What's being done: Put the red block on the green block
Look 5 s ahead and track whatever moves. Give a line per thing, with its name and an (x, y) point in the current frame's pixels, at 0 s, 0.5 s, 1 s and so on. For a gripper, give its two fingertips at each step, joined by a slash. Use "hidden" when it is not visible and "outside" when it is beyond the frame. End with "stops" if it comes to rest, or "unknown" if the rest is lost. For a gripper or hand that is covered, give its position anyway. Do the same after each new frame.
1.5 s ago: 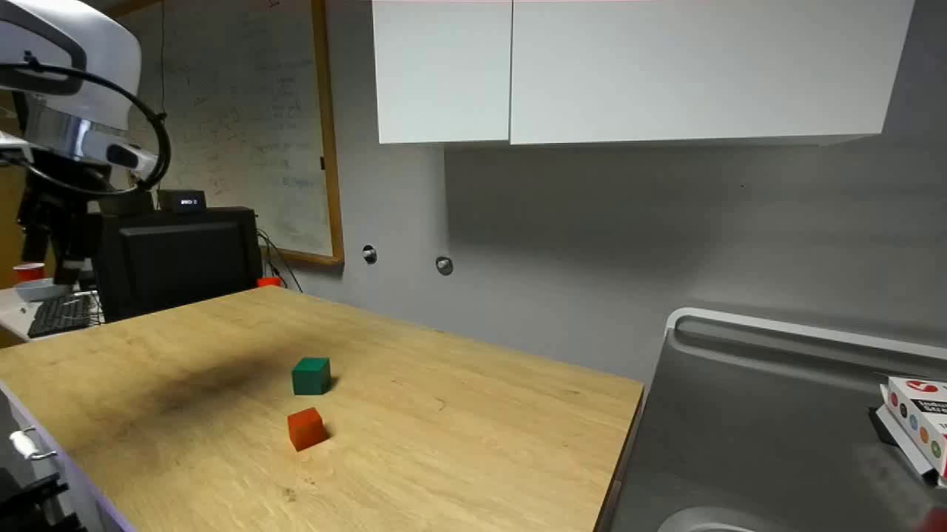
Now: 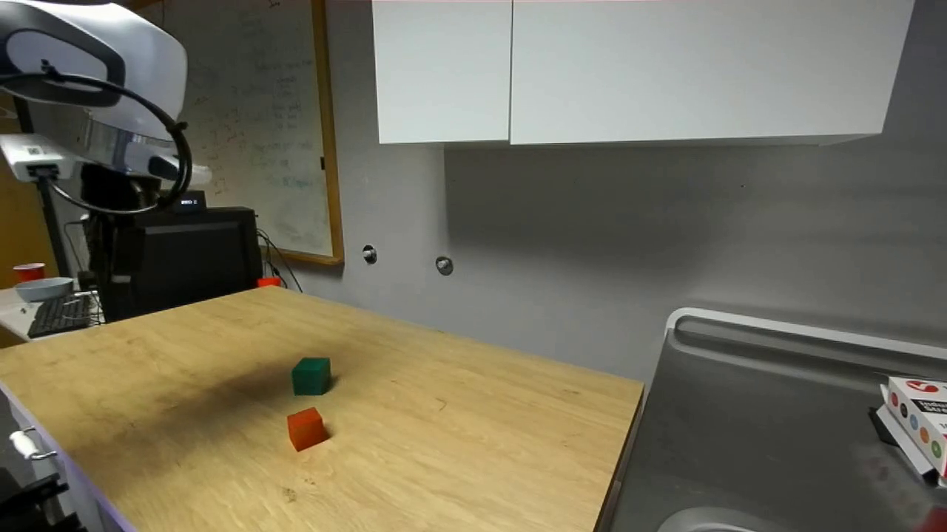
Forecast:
red block: (306, 429) (306, 429) (306, 429) (306, 429) (306, 429) (305, 425) (306, 393) (309, 333) (315, 308) (319, 320) (315, 340)
gripper: (112, 298)/(97, 273) (181, 332)/(180, 299) (242, 375)/(245, 341) (276, 421)/(281, 386) (294, 452)/(300, 419) (307, 449)/(310, 431) (308, 410)/(308, 396) (315, 335)/(311, 326) (323, 308)/(316, 302) (327, 324)/(320, 318) (322, 349)/(314, 342)

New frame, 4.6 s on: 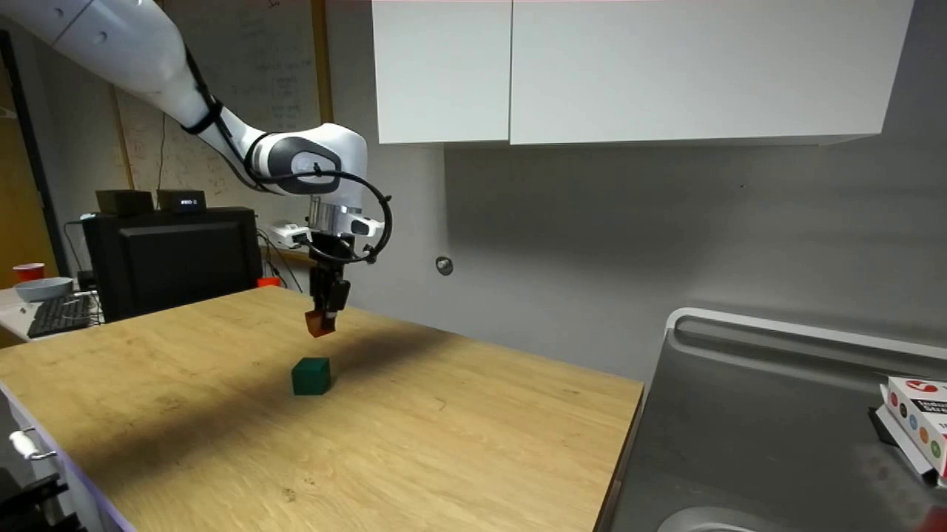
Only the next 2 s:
red block: (320, 322) (314, 344) (312, 353) stops
gripper: (327, 329)/(319, 323) (320, 353)/(313, 345) (318, 362)/(311, 354) (317, 367)/(307, 355) (317, 371)/(303, 355)

